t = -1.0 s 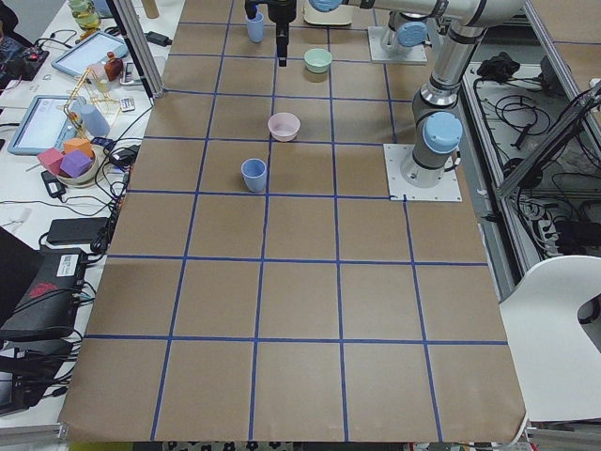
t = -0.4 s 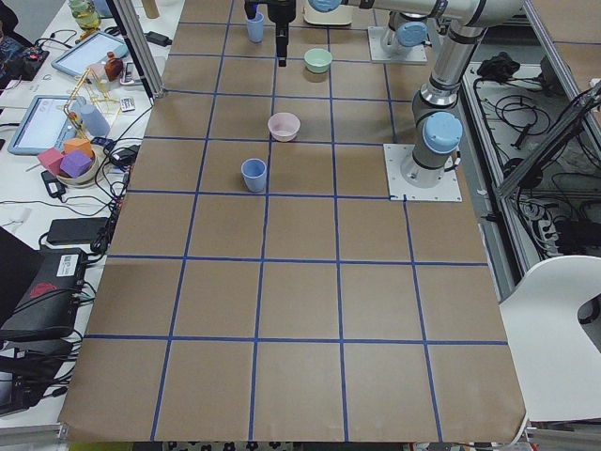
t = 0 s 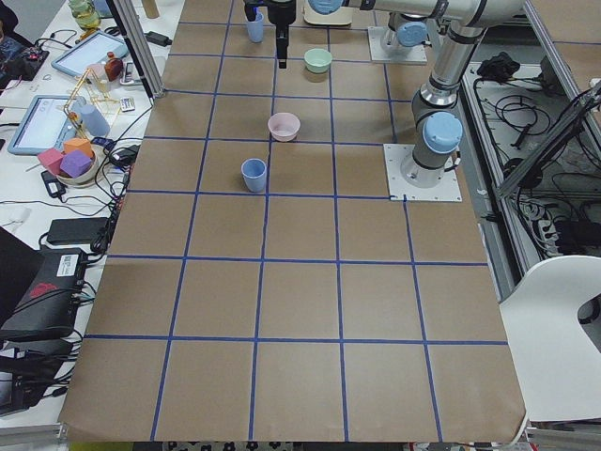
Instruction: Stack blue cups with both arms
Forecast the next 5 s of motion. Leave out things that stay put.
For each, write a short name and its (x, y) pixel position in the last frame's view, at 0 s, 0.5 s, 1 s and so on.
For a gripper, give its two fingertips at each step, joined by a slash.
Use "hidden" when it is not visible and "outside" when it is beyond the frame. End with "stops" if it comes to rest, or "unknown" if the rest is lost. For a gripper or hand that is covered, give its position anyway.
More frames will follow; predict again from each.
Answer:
blue cup: (254, 175) (254, 175) (256, 174) (257, 174) (258, 174) (243, 133) (241, 108) (241, 86) stops
right gripper: (283, 69)/(283, 64) (263, 104)/(263, 98) (259, 127)/(259, 121) (258, 147)/(258, 142) (257, 168)/(257, 163) (244, 129)/(244, 124) (242, 104)/(242, 99) (242, 81)/(242, 77) (242, 74)/(242, 70) (242, 76)/(242, 72) outside

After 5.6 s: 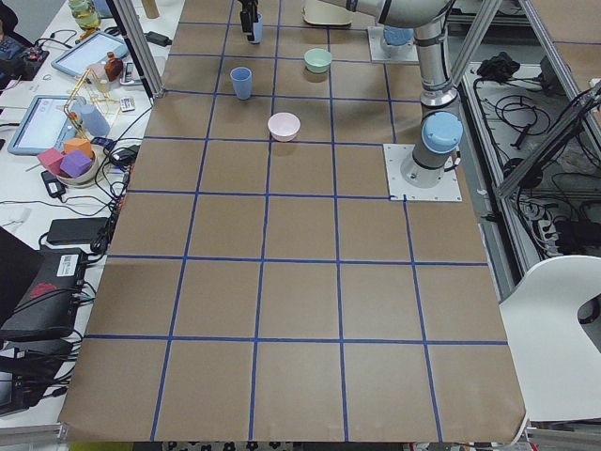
blue cup: (254, 27) (250, 29) (246, 31) (242, 41) (238, 55) (238, 60) (240, 69) stops
left gripper: (251, 40)/(252, 35) (249, 33)/(250, 29) (247, 26)/(248, 22) (244, 34)/(243, 30) (239, 47)/(239, 43) (239, 51)/(239, 47) (239, 53)/(239, 48) outside outside outside outside

